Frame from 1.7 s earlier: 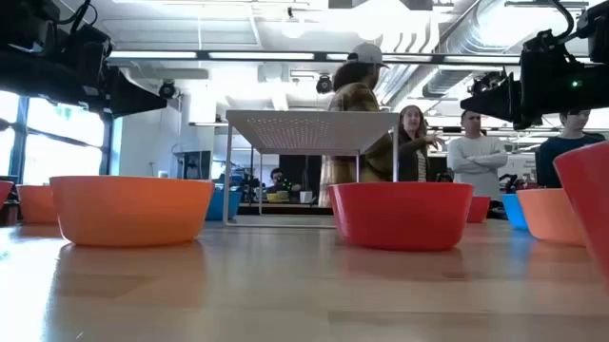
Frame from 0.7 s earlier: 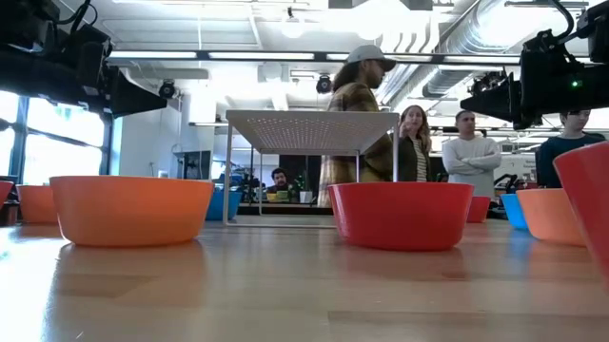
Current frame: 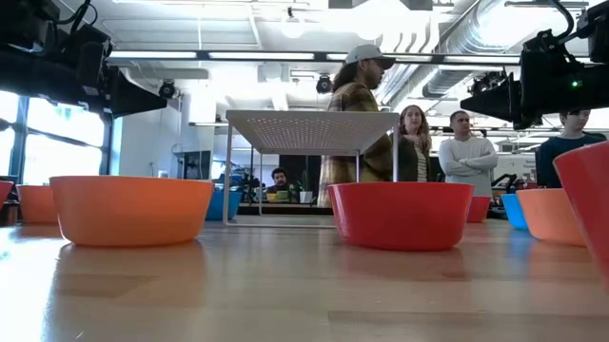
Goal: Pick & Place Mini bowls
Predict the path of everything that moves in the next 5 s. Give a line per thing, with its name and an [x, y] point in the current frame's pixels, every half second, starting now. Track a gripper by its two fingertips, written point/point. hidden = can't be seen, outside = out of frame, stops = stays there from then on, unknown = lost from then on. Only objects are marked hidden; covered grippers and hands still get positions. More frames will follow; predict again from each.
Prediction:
orange mini bowl: [56, 204] [56, 204] [56, 204] [56, 204] [56, 204] [54, 202] [53, 201] [96, 165] [207, 76] [268, 83] [302, 114]
robot's left gripper: [164, 108]/[164, 108] [166, 94]/[166, 94] [168, 87]/[168, 87] [173, 108]/[173, 108] [125, 133]/[127, 132] [88, 176]/[97, 175] [76, 207]/[79, 207] [112, 165]/[112, 165] [220, 67]/[220, 67] [284, 86]/[284, 86] [300, 119]/[300, 119]

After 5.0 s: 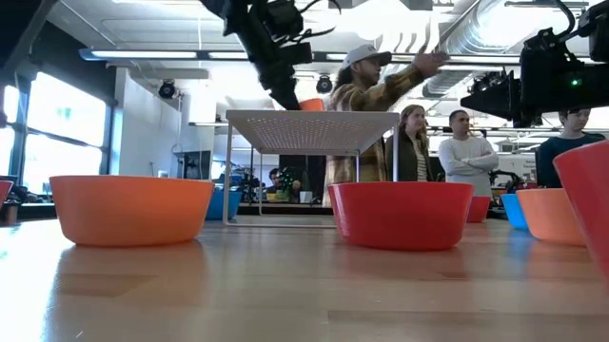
robot's left gripper: [300, 119]/[300, 119] [303, 131]/[303, 131] [303, 131]/[303, 132] [305, 111]/[305, 112] [318, 82]/[318, 82] [300, 100]/[300, 100] [294, 109]/[295, 109] [294, 124]/[294, 125] [307, 115]/[307, 115] [309, 125]/[309, 125] [310, 118]/[310, 119]
robot's right gripper: [462, 102]/[462, 102] [462, 100]/[462, 100] [462, 98]/[462, 98] [462, 94]/[462, 94] [462, 91]/[462, 91] stops

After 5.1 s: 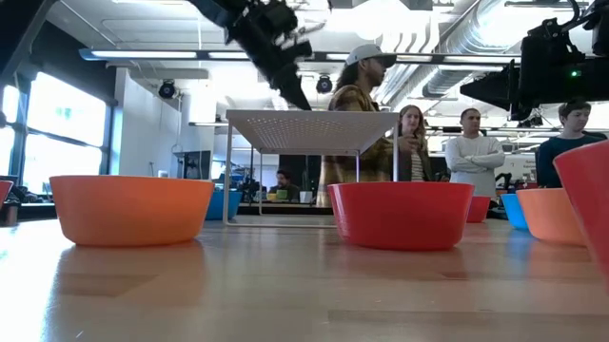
red mini bowl: [463, 209] [463, 209] [463, 209] [463, 209] [463, 209] [463, 209] [462, 208] [457, 206] [455, 207] [453, 210] [453, 202]
robot's left gripper: [309, 109]/[310, 110] [307, 78]/[307, 78] [262, 82]/[262, 82] [233, 108]/[233, 108] [227, 115]/[227, 115] [226, 121]/[226, 121] [226, 122]/[226, 122] [226, 122]/[226, 122] [228, 115]/[228, 115] stops
robot's right gripper: [461, 89]/[461, 89] [461, 99]/[461, 99] [449, 111]/[449, 111] [462, 140]/[468, 140] [484, 173]/[501, 172] [485, 194]/[502, 192] [480, 205]/[491, 204] [479, 195]/[480, 195] [465, 192]/[467, 191] [455, 180]/[456, 179] [446, 197]/[446, 194]

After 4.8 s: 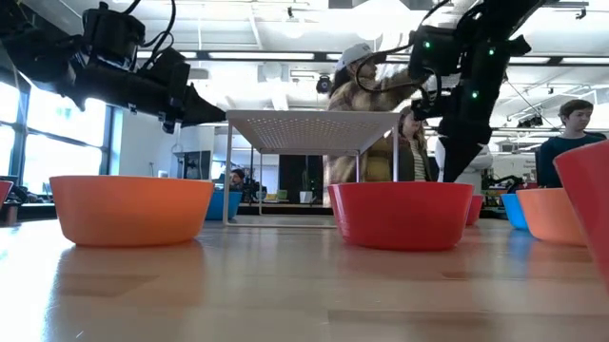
red mini bowl: [453, 210] [452, 191] [451, 172] [429, 121] [357, 89] [317, 104] [311, 113] [307, 117] stops
robot's right gripper: [446, 187]/[447, 184] [458, 209]/[457, 206] [454, 203]/[454, 203] [434, 111]/[434, 111] [340, 80]/[340, 80] [311, 105]/[311, 105] [307, 110]/[307, 110] [306, 119]/[306, 119] [305, 107]/[304, 107] [315, 74]/[315, 74] [353, 61]/[353, 61]

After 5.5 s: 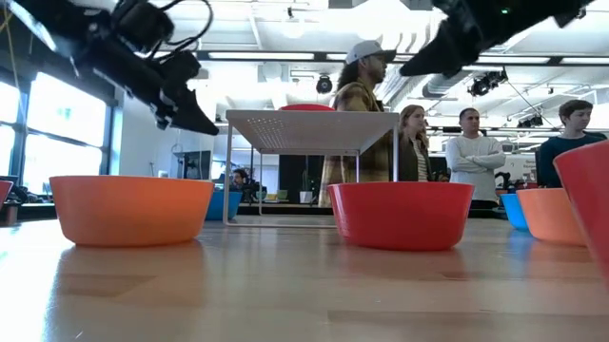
blue mini bowl: [214, 205] [214, 205] [209, 204] [198, 202] hidden hidden hidden hidden hidden [218, 68] [251, 77]
robot's left gripper: [217, 132]/[217, 132] [193, 153]/[193, 153] [196, 190]/[195, 192] [183, 195]/[183, 195] [146, 194]/[146, 193] [121, 166]/[128, 161] [80, 185]/[95, 182] [86, 199]/[87, 199] [119, 130]/[119, 130] [206, 78]/[207, 78] [248, 87]/[248, 87]
robot's right gripper: [402, 72]/[402, 72] [431, 67]/[431, 67] stops

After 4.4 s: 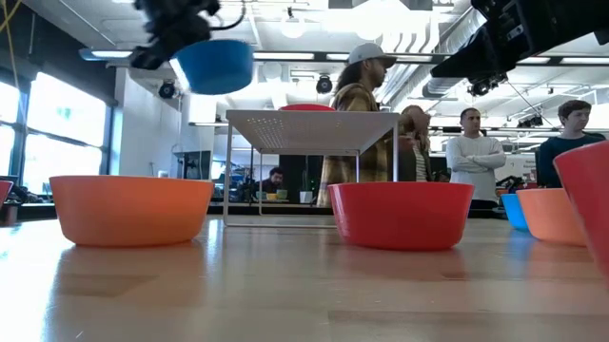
blue mini bowl: [214, 66] [246, 76] [278, 85] [292, 89] [294, 94] stops
robot's left gripper: [194, 81]/[194, 81] [247, 84]/[247, 84] [257, 106]/[257, 106] [263, 108]/[263, 108] [261, 109]/[267, 106] [257, 104]/[268, 97] [267, 70]/[269, 67] [254, 52]/[254, 52] [236, 77]/[236, 77] [229, 89]/[229, 89] [228, 95]/[228, 95]
robot's right gripper: [433, 72]/[433, 72] [433, 71]/[433, 71] [433, 71]/[433, 71] [434, 70]/[434, 70] [434, 70]/[434, 70] [434, 70]/[434, 70] [433, 71]/[433, 71] [431, 74]/[431, 74] [465, 100]/[463, 105] [537, 115]/[522, 126] [543, 133]/[510, 140]

